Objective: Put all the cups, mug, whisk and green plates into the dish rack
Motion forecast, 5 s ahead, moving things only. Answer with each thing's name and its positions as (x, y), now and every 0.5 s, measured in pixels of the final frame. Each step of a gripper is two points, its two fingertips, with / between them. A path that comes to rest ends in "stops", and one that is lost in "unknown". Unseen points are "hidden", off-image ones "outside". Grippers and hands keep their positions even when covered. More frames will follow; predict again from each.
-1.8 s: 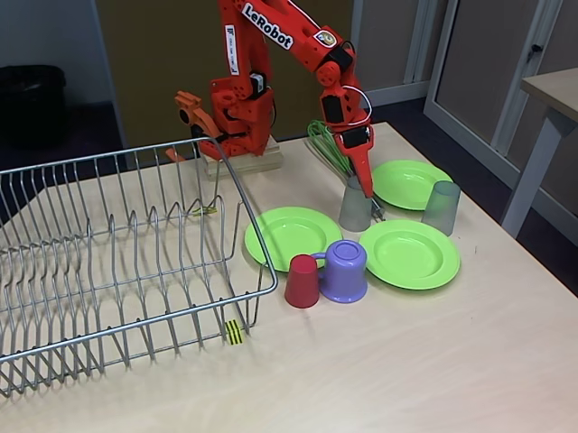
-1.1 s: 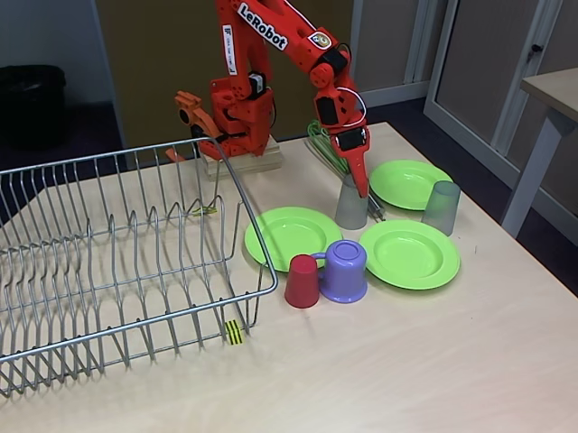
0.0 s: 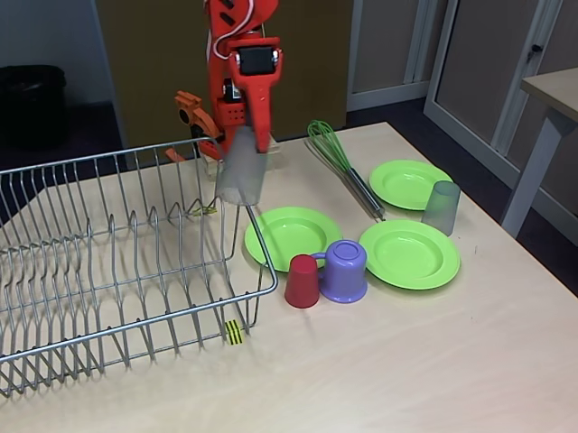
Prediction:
translucent grey cup: (242, 166) (156, 248) (119, 297) (120, 307) stops
gripper: (255, 150)/(259, 154) (141, 243)/(139, 256) (131, 280)/(131, 294) (122, 285)/(121, 308) (117, 276)/(115, 300) (146, 240)/(150, 260) (296, 209)/(317, 222) (353, 216)/(374, 239) (341, 234)/(360, 267) (331, 246)/(343, 277) (339, 246)/(349, 268)

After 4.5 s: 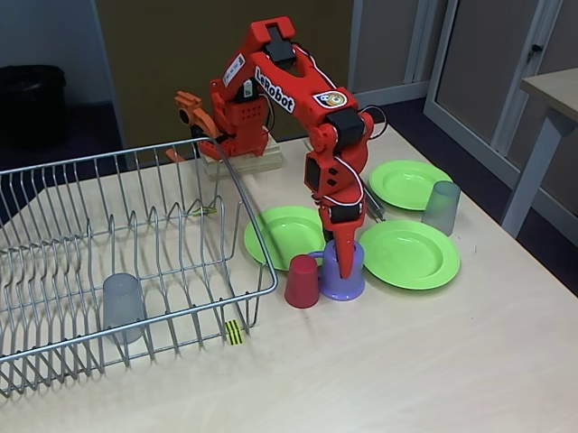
purple mug: (341, 270) (349, 262) (349, 215) (260, 237) (184, 272) (176, 297) (170, 305) stops
gripper: (331, 248)/(342, 276) (341, 245)/(351, 267) (343, 204)/(359, 220) (214, 170)/(214, 178) (179, 254)/(176, 277) (168, 279)/(164, 303) (161, 281)/(156, 311) (163, 276)/(157, 312) (186, 240)/(188, 267) (287, 213)/(303, 233) (301, 235)/(315, 264)

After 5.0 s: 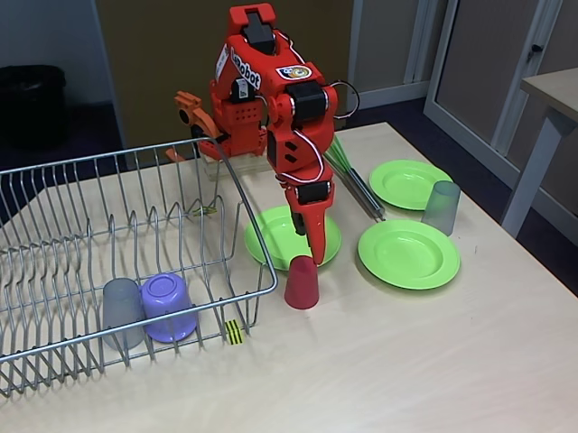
red cup: (302, 283) (302, 283) (298, 281) (257, 263) (216, 245) (202, 258) (211, 286) (217, 301) (221, 307) stops
gripper: (301, 233)/(315, 261) (295, 260)/(308, 291) (292, 267)/(298, 284) (315, 234)/(326, 246) (223, 188)/(230, 193) (192, 251)/(196, 265) (203, 274)/(207, 290) (211, 288)/(216, 304) (213, 290)/(220, 315) (213, 287)/(221, 316) (201, 272)/(208, 299)

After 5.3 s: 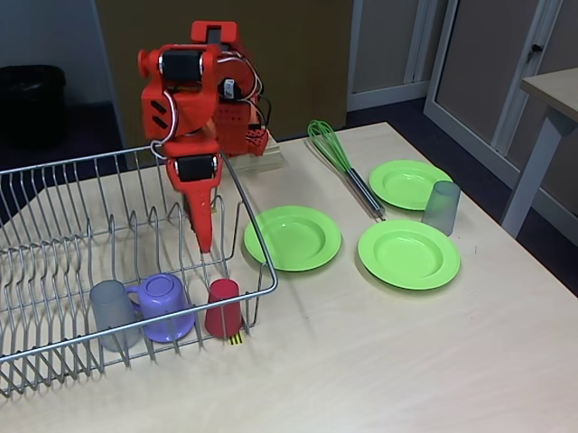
translucent grey cup: (441, 208) (441, 208) (441, 208) (441, 208) (441, 208) (441, 208) (442, 208) (441, 206) (436, 203) (426, 180) (361, 177)
gripper: (195, 234)/(202, 255) (288, 176)/(303, 187) (372, 160)/(387, 175) (409, 170)/(424, 189) (430, 182)/(445, 202) (436, 186)/(450, 207) (444, 190)/(458, 210) (446, 192)/(456, 206) (441, 189)/(452, 201) (431, 167)/(444, 179) (373, 144)/(388, 151)

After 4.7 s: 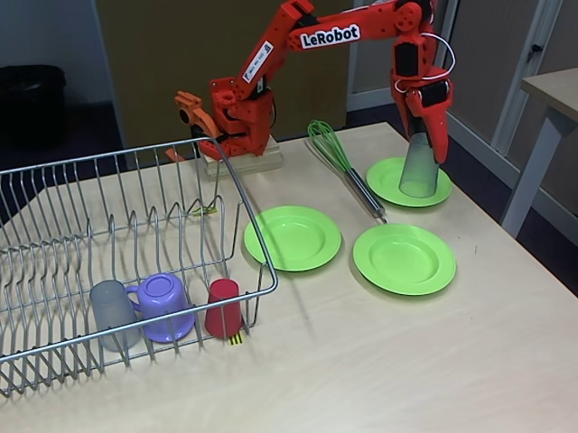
translucent grey cup: (421, 166) (322, 185) (223, 204) (206, 240) (208, 261) (207, 273) (204, 275) stops
gripper: (421, 153)/(437, 163) (317, 141)/(329, 147) (210, 178)/(212, 188) (210, 226)/(213, 244) (215, 244)/(219, 264) (213, 255)/(218, 276) (201, 255)/(206, 280) (194, 259)/(200, 290) (198, 249)/(205, 279) (209, 222)/(219, 244) (292, 179)/(300, 194)

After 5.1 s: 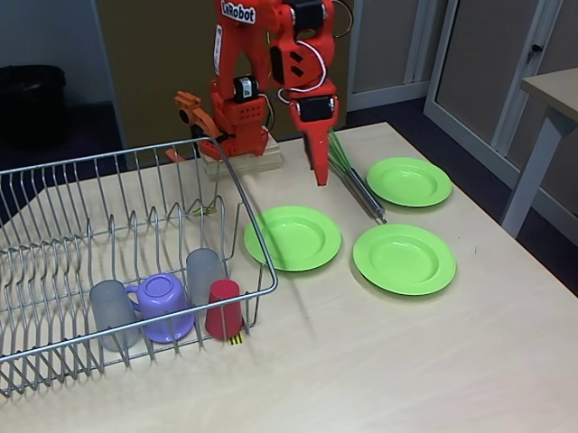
green whisk with metal handle: (344, 167) (344, 167) (344, 167) (344, 167) (344, 167) (342, 167) (336, 169) (331, 170) (340, 166) (350, 161) (366, 138)
gripper: (315, 173)/(321, 186) (369, 162)/(364, 174) (365, 157)/(353, 170) (367, 157)/(354, 171) (371, 169)/(358, 184) (363, 175)/(351, 189) (349, 183)/(338, 195) (349, 185)/(345, 189) (347, 185)/(344, 188) (371, 167)/(369, 170) (401, 133)/(402, 135)

